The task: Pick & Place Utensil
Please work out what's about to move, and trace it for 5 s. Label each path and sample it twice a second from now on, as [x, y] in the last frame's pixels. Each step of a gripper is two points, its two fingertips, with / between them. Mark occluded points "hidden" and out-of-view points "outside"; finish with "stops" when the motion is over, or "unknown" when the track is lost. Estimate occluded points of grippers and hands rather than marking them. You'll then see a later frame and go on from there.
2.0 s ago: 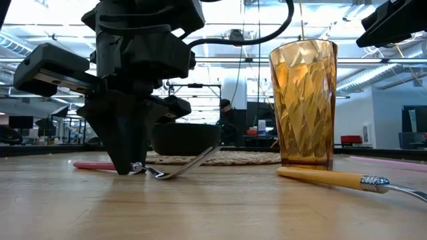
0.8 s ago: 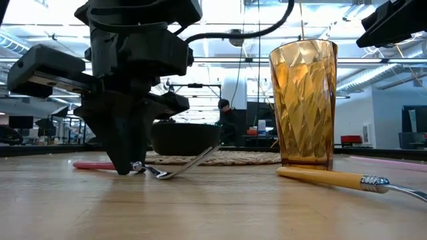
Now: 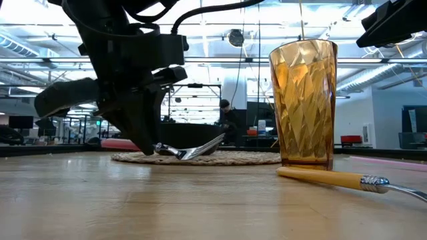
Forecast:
pink-handled fork: [161, 148] [161, 139] [162, 114] [161, 84] [163, 79] [165, 89] [164, 95] [165, 110] [166, 120] stops
robot's left gripper: [162, 146]/[156, 150] [162, 137]/[158, 141] [161, 128]/[158, 131] [160, 77]/[158, 80] [163, 79]/[161, 82] [162, 86]/[159, 89] [162, 94]/[159, 97] [163, 111]/[159, 114] [163, 115]/[158, 118] [162, 117]/[158, 119] [161, 119]/[159, 121]

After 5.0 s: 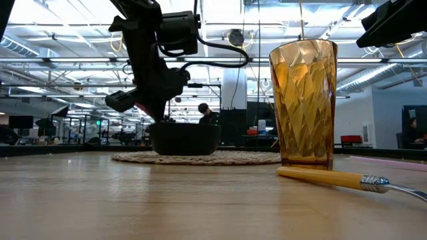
pink-handled fork: [165, 122] [164, 124] [169, 130] [175, 132] [181, 132] stops
robot's left gripper: [161, 119]/[159, 121] [160, 121]/[157, 122] [159, 121]/[154, 123] [160, 116]/[154, 120] [162, 89]/[158, 93] [178, 24]/[174, 23] [155, 32]/[149, 31] [144, 34]/[139, 33] [138, 24]/[133, 23] stops
robot's right gripper: [370, 40]/[362, 44] [370, 40]/[362, 44] [370, 40]/[362, 44] [370, 40]/[362, 44] [372, 53]/[363, 56] [388, 35]/[376, 42] [423, 34]/[402, 45] outside/[426, 68] outside outside outside

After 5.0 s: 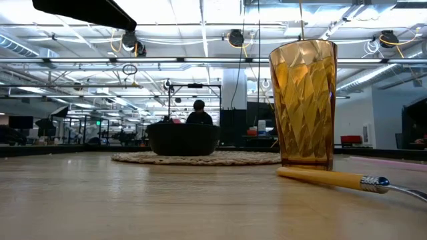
yellow-handled spoon: [367, 183] [370, 185] [354, 191] [327, 185] [327, 185] [316, 186] [302, 187] [288, 189] [279, 188] [269, 187] [267, 187]
robot's left gripper: [136, 24]/[131, 23] [136, 24]/[131, 23] [135, 23]/[129, 21] [130, 22]/[123, 19] [189, 32]/[181, 27] [203, 54]/[195, 51] [174, 63]/[165, 62] [136, 18]/[127, 15] [139, 24]/[125, 17] [187, 76]/[173, 70] [219, 113]/[205, 110]
robot's right gripper: outside outside [423, 204]/[420, 204] [330, 180]/[329, 180] [404, 168]/[403, 168] [356, 183]/[355, 183] [311, 172]/[311, 172] [264, 194]/[264, 194] [263, 174]/[263, 173] [335, 122]/[327, 121] [418, 78]/[398, 84]

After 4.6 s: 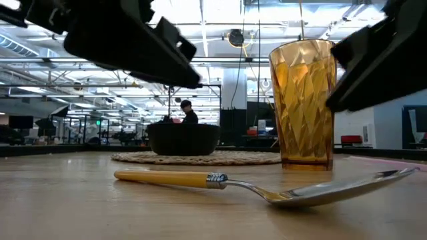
yellow-handled spoon: [267, 187] [267, 187] [267, 187] [267, 187] [262, 185] [247, 179] [232, 174] [216, 170] [207, 167] [206, 165] [206, 162]
robot's left gripper: [196, 75]/[182, 69] [221, 117]/[208, 116] [223, 127]/[196, 122] [223, 152]/[199, 151] [208, 182]/[189, 187] [187, 197]/[180, 201] [195, 184]/[191, 188] [185, 164]/[183, 167] [194, 175]/[180, 180] [185, 188]/[182, 190] [185, 169]/[182, 174]
robot's right gripper: [351, 108]/[340, 109] [416, 84]/[398, 89] [411, 89]/[395, 93] [411, 86]/[395, 91] [411, 83]/[395, 88] [411, 82]/[395, 87] stops

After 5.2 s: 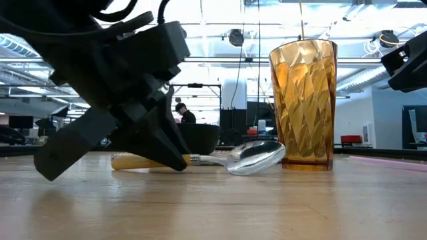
yellow-handled spoon: [200, 160] [194, 161] [188, 162] [184, 162] [191, 162] [194, 162] [196, 160] [193, 154] [178, 145] [170, 133] [162, 115]
robot's left gripper: [185, 159]/[183, 163] [185, 144]/[185, 145] [216, 148]/[215, 159] [214, 151]/[215, 162] [210, 164]/[211, 169] [204, 182]/[204, 184] [196, 172]/[196, 172] [191, 165]/[191, 165] [185, 141]/[185, 141] [179, 131]/[179, 131] [172, 101]/[172, 101]

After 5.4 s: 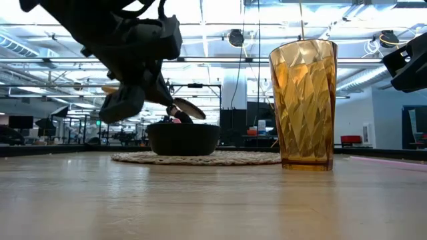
yellow-handled spoon: [155, 100] [151, 82] [154, 87] [155, 97] [156, 103] [157, 105] [160, 110] [164, 116] [166, 119] [167, 124] [168, 127]
robot's left gripper: [171, 101]/[171, 101] [168, 87]/[168, 87] [168, 92]/[168, 92] [168, 106]/[168, 106] [169, 108]/[169, 108] [169, 111]/[169, 111] [170, 118]/[170, 118] [174, 122]/[174, 122] [178, 123]/[178, 123] [180, 130]/[180, 130] [181, 132]/[181, 132]
robot's right gripper: [415, 79]/[398, 84] [415, 80]/[398, 86] [415, 85]/[398, 90] [415, 85]/[398, 90] [414, 85]/[397, 90] [413, 84]/[396, 89] [409, 81]/[393, 87] [404, 82]/[388, 88] stops

